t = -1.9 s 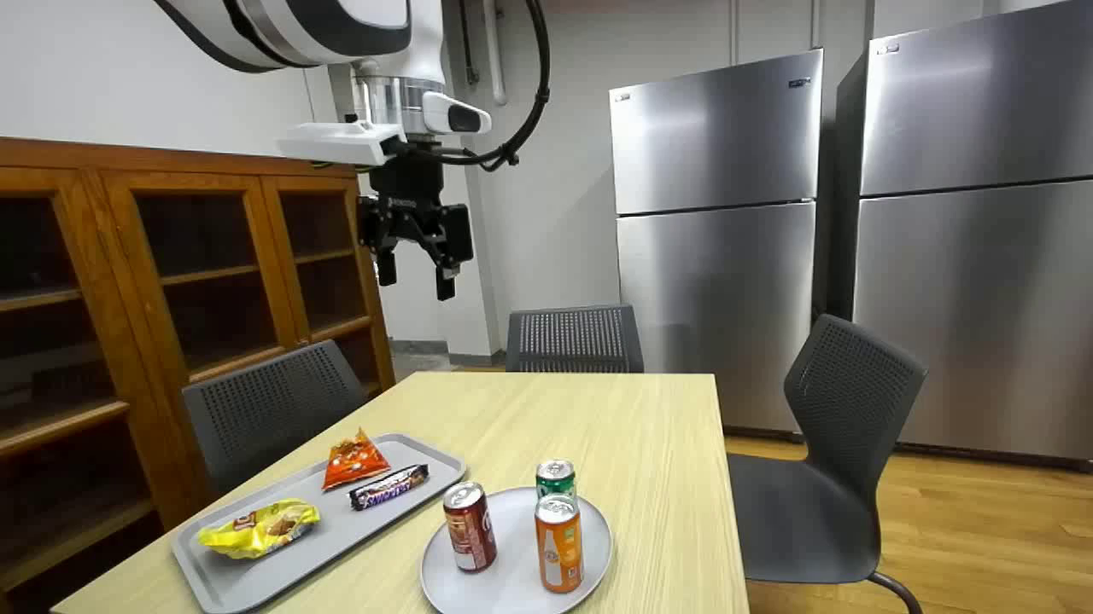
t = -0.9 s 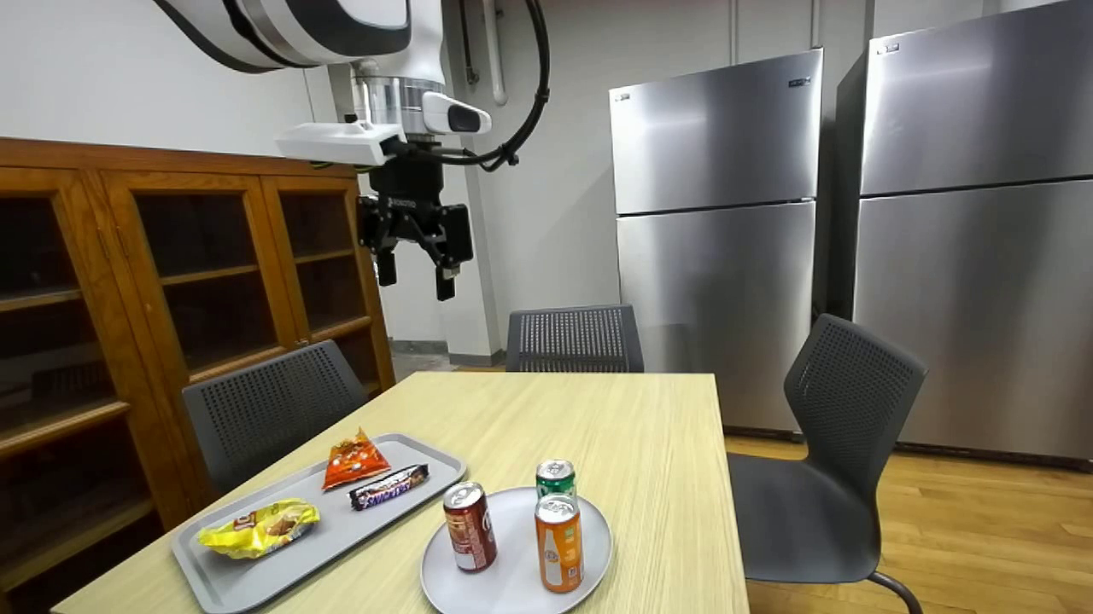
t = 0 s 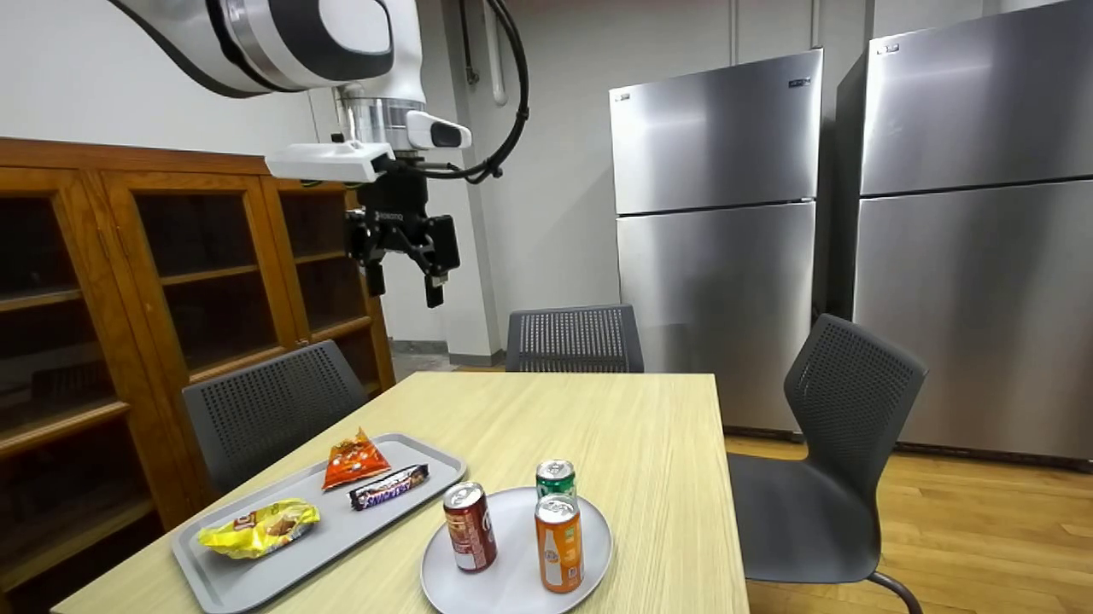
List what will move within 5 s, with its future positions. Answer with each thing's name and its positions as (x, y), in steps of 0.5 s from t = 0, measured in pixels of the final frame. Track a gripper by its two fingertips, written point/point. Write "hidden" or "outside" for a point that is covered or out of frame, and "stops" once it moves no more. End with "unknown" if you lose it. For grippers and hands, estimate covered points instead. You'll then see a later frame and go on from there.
gripper: (437, 304)/(381, 296) (421, 319)/(366, 313) (379, 334)/(330, 329) (343, 349)/(300, 344) (330, 371)/(294, 366) (308, 392)/(277, 384) (289, 416)/(258, 405) (270, 444)/(242, 430) (270, 471)/(243, 454) (273, 496)/(247, 478) (268, 506)/(241, 489)

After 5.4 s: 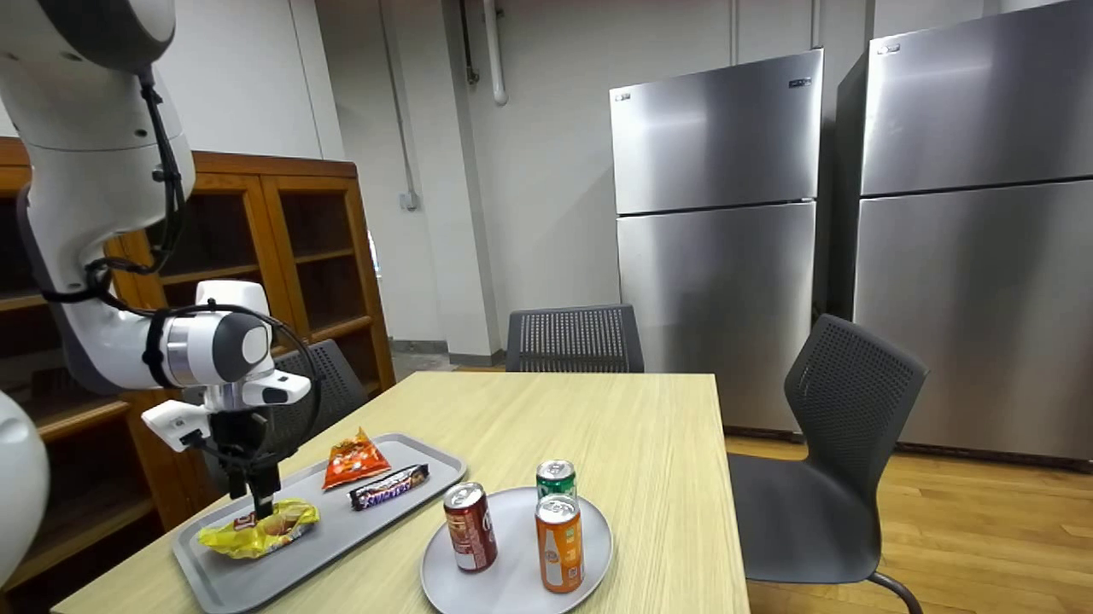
yellow chip bag: (258, 529) (258, 529) (258, 529) (258, 524) (264, 509) (273, 499) (282, 489) (291, 483) (299, 512) (313, 541) (322, 567)
gripper: (268, 512)/(241, 495) (268, 516)/(241, 499) (262, 519)/(248, 511) (257, 513)/(256, 513) (261, 500)/(260, 500) (268, 471)/(268, 471) (282, 463)/(282, 463) (289, 472)/(289, 472) (297, 502)/(297, 502) (317, 532)/(317, 532) (320, 551)/(320, 551)

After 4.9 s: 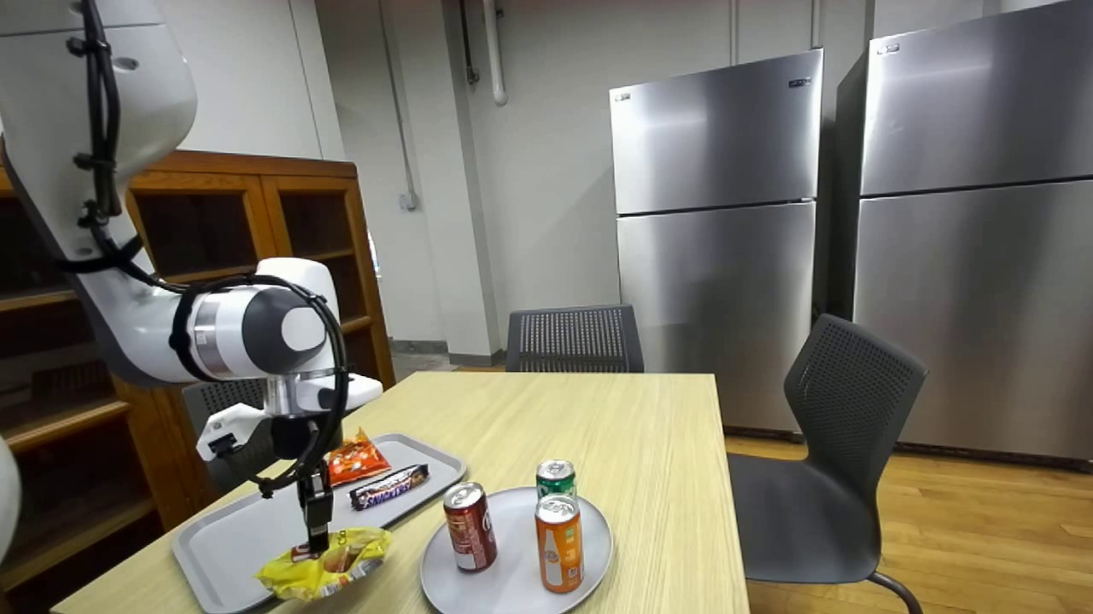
yellow chip bag: (323, 563) (320, 578) (323, 597) stops
gripper: (321, 547)/(321, 547) (319, 561)/(319, 560) (320, 568)/(318, 558) (332, 540)/(322, 518) (343, 498)/(327, 478) (356, 481)/(340, 462) (378, 478)/(362, 461) (394, 478)/(377, 462) (407, 478)/(391, 463) stops

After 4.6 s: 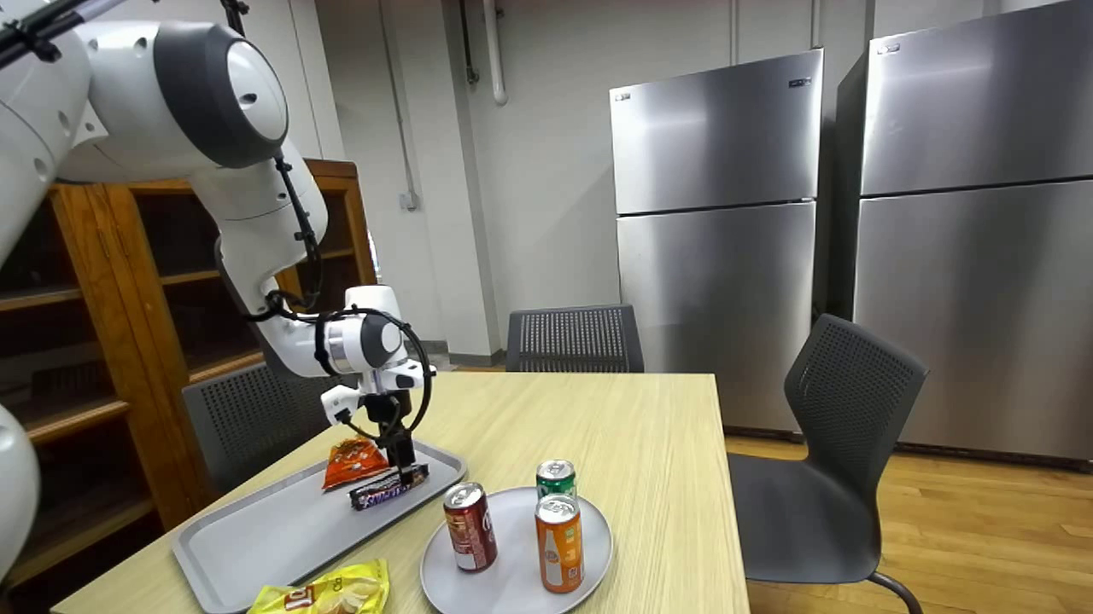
Snickers bar: (389, 486) (389, 486) (386, 484) (385, 478) (401, 463) (429, 452) (464, 460) (477, 466) (479, 477) (482, 488) (482, 488)
gripper: (410, 481)/(396, 465) (411, 485)/(397, 468) (410, 483)/(403, 475) (409, 479)/(405, 474) (422, 460)/(418, 455) (453, 452)/(449, 448) (489, 460)/(486, 455) (500, 468)/(497, 463) (501, 479)/(497, 473) (499, 473)/(489, 458) (474, 447)/(462, 430)

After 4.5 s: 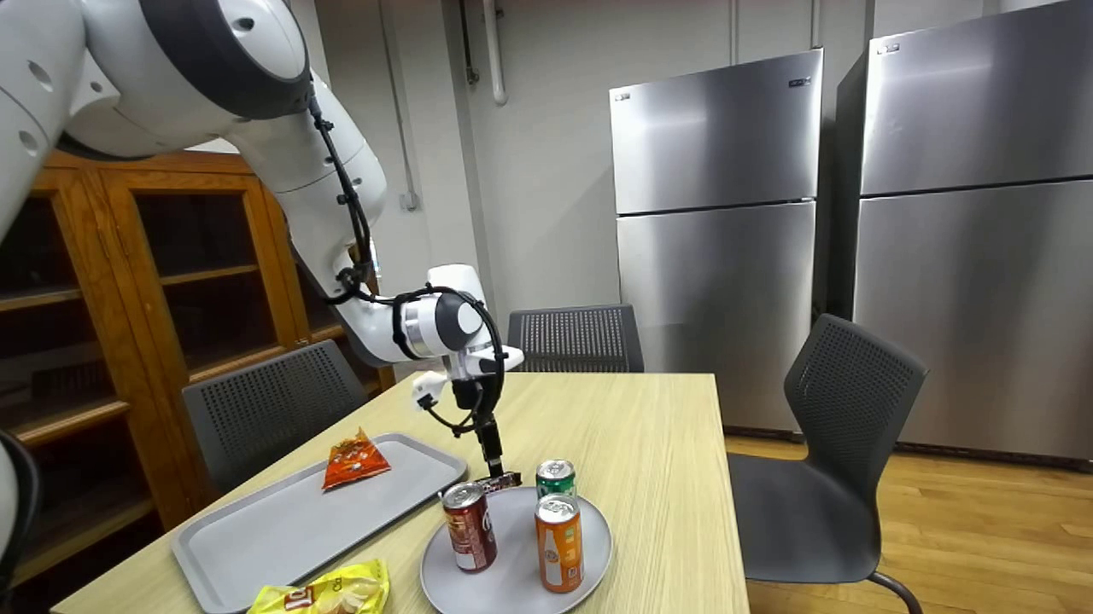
gripper: (500, 475)/(491, 460) (476, 449)/(464, 432) (436, 434)/(423, 418) (392, 431)/(377, 415) (356, 431)/(340, 415) (351, 437)/(334, 421) (354, 443)/(337, 427) (356, 447)/(339, 431) (363, 450)/(347, 434) (364, 450)/(353, 439) (359, 447)/(358, 445)

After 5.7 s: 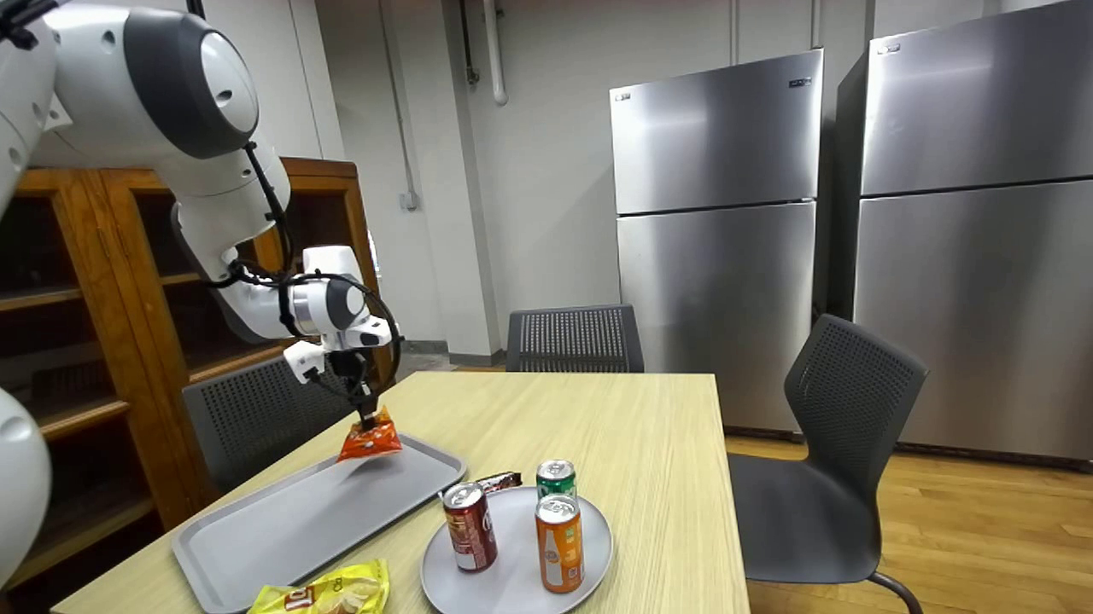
orange snack bag: (371, 437) (404, 421) (444, 418) (466, 426) (484, 435) (502, 444) stops
gripper: (370, 427)/(370, 426) (402, 411)/(402, 411) (442, 407)/(442, 407) (476, 411)/(476, 411) (492, 419)/(492, 419) (501, 434)/(501, 434) (507, 434)/(497, 425) (509, 419)/(486, 403) (502, 424)/(475, 408) (501, 435)/(469, 421) (495, 459)/(456, 447)

